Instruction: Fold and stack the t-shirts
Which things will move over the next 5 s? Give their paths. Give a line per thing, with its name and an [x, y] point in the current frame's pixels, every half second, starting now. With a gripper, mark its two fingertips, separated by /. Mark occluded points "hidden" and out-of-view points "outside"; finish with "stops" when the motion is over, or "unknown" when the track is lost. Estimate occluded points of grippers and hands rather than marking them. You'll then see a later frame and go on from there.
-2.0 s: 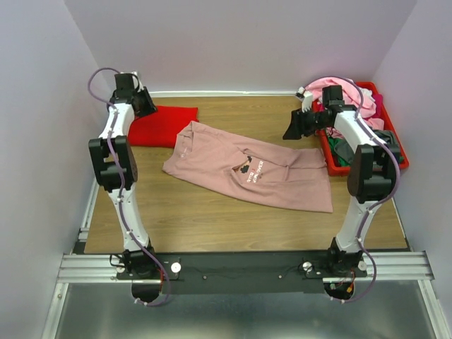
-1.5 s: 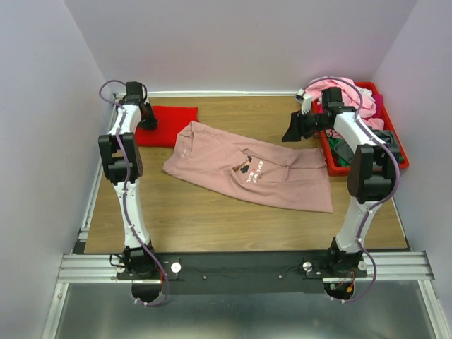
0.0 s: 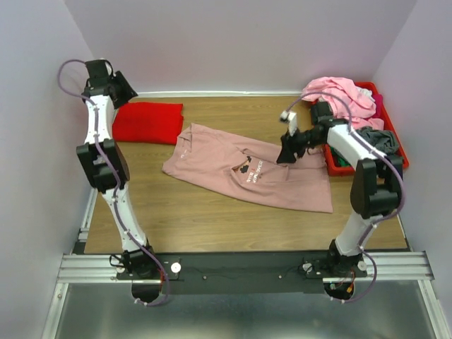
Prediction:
robot's left gripper: [127, 102]/[136, 96] [127, 120]/[143, 113] [140, 138]/[155, 133] [145, 145]/[160, 140] [162, 141]/[177, 139] [161, 141]/[176, 140] [164, 141]/[179, 140] [182, 144]/[197, 144] [210, 143]/[224, 137] [208, 134]/[217, 125] [210, 131]/[211, 130]
robot's right gripper: [277, 161]/[281, 155] [290, 204]/[291, 190] [310, 215]/[311, 202] [313, 211]/[313, 211] [311, 215]/[312, 204] [312, 212]/[312, 211] [305, 213]/[305, 213] [291, 231]/[290, 226] [297, 207]/[303, 190] [298, 207]/[305, 191] [293, 202]/[302, 186]

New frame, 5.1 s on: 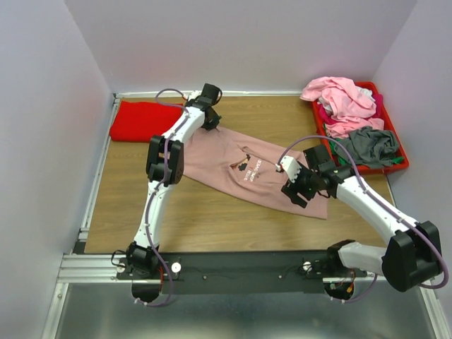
dusty pink printed t-shirt: [249, 169] [254, 167] [255, 165] [254, 164] [254, 171] [254, 177] [254, 180] [254, 180] [254, 175] stops
robot's left gripper: [213, 127]/[213, 127] [232, 121]/[232, 121] [234, 111]/[235, 111] [207, 71]/[209, 70] [184, 102]/[191, 101] [166, 129]/[183, 128] [192, 147]/[203, 143] [191, 148]/[199, 145] [201, 126]/[203, 126] [193, 120]/[199, 119] [161, 82]/[185, 85]
robot's right gripper: [293, 201]/[301, 185] [290, 200]/[298, 185] [287, 213]/[292, 197] [290, 208]/[290, 208] [259, 229]/[259, 229] [261, 201]/[263, 187] [274, 143]/[282, 139] [270, 146]/[278, 144] [271, 148]/[280, 145] [275, 153]/[283, 149] [284, 160]/[294, 142]

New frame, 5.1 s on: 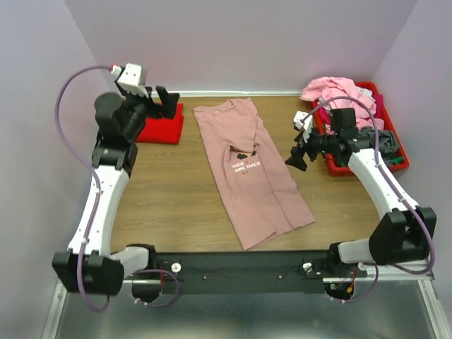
dusty pink printed t-shirt: [253, 173] [253, 173] [253, 173] [253, 173] [253, 173] [252, 173] [250, 172] [246, 164] [242, 149] stops
robot's left gripper: [155, 88]/[180, 94] [251, 210]/[259, 225] [254, 231]/[262, 243] [251, 238]/[257, 248] [254, 239]/[254, 239] [254, 242]/[254, 242] [254, 245]/[254, 245] [245, 202]/[245, 202] [223, 154]/[223, 154] [221, 151]/[221, 151] [212, 149]/[218, 152]
robot's right gripper: [286, 162]/[294, 142] [298, 205]/[293, 183] [304, 217]/[297, 197] [304, 218]/[297, 198] [304, 221]/[297, 202] [309, 233]/[303, 219] [303, 224]/[303, 224] [292, 181]/[292, 181] [270, 141]/[270, 141] [266, 137]/[266, 137] [259, 138]/[264, 129]

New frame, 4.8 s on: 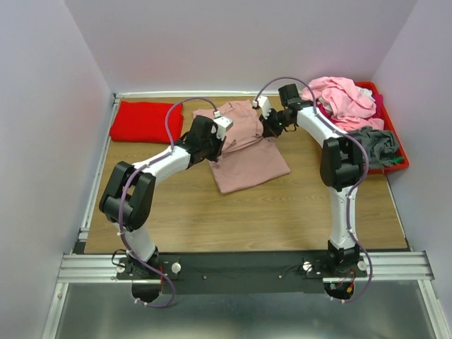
dusty pink printed t-shirt: [241, 146] [240, 146] [240, 146] [240, 146] [241, 149] [243, 162] [246, 175] [249, 186] stops
robot's left gripper: [220, 153]/[220, 153] [185, 128]/[206, 135] [216, 173]/[220, 181] [232, 176]/[234, 190] [235, 182]/[236, 196] [235, 187]/[235, 191] [249, 221]/[249, 221] [249, 202]/[250, 214] [240, 205]/[240, 205] [238, 208]/[238, 208] [233, 191]/[233, 191]
robot's right gripper: [263, 135]/[263, 135] [259, 131]/[271, 118] [278, 167]/[280, 148] [278, 176]/[276, 157] [280, 181]/[277, 165] [278, 173]/[278, 172] [293, 197]/[293, 196] [287, 182]/[287, 168] [266, 182]/[266, 181] [263, 179]/[263, 178] [258, 166]/[258, 165]

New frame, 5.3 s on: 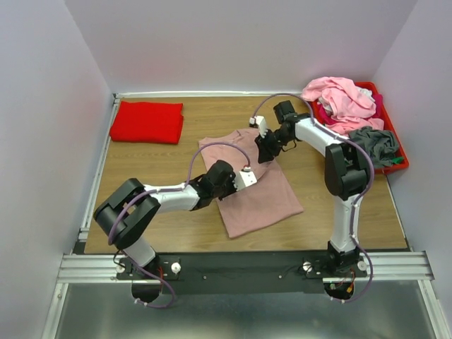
robot's left gripper: [230, 185]/[230, 185] [222, 177]/[225, 183] [218, 178]/[220, 184] [228, 182]/[229, 187] [232, 182]/[232, 186] [233, 187]/[233, 187] [229, 177]/[229, 177] [219, 166]/[223, 178] [188, 129]/[209, 146] [258, 219]/[259, 240] [240, 226]/[237, 241]
robot's right gripper: [259, 162]/[261, 158] [271, 164]/[275, 151] [271, 171]/[268, 158] [267, 178]/[263, 166] [265, 177]/[262, 170] [264, 174]/[263, 173] [262, 167]/[262, 167] [261, 161]/[261, 158] [271, 166]/[274, 144] [291, 211]/[286, 189] [295, 217]/[288, 197]

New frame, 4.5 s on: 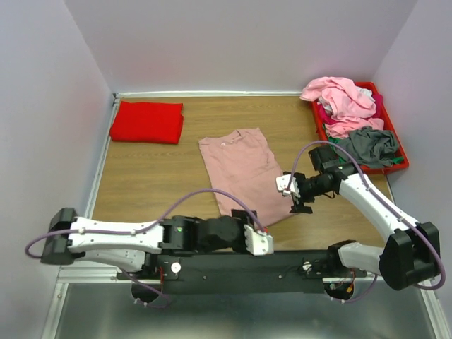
dusty pink printed t-shirt: [250, 182] [250, 182] [249, 182] [248, 181] [247, 176] [246, 163] [245, 150] [242, 135] [237, 131] [232, 127] [231, 126]
robot's left gripper: [255, 214]/[257, 235] [240, 227]/[237, 243] [242, 223]/[240, 237] [244, 226]/[242, 238] [243, 229]/[243, 229] [233, 205]/[233, 205] [221, 149]/[221, 149] [219, 122]/[219, 122] [211, 119]/[211, 119] [204, 116]/[204, 116] [199, 113]/[199, 113]
robot's right gripper: [290, 211]/[285, 189] [295, 217]/[288, 196] [295, 220]/[289, 201] [294, 217]/[289, 202] [290, 206]/[290, 206] [285, 186]/[285, 186] [270, 145]/[270, 145] [265, 124]/[265, 124] [257, 115]/[257, 115] [251, 108]/[251, 108] [244, 108]/[244, 108]

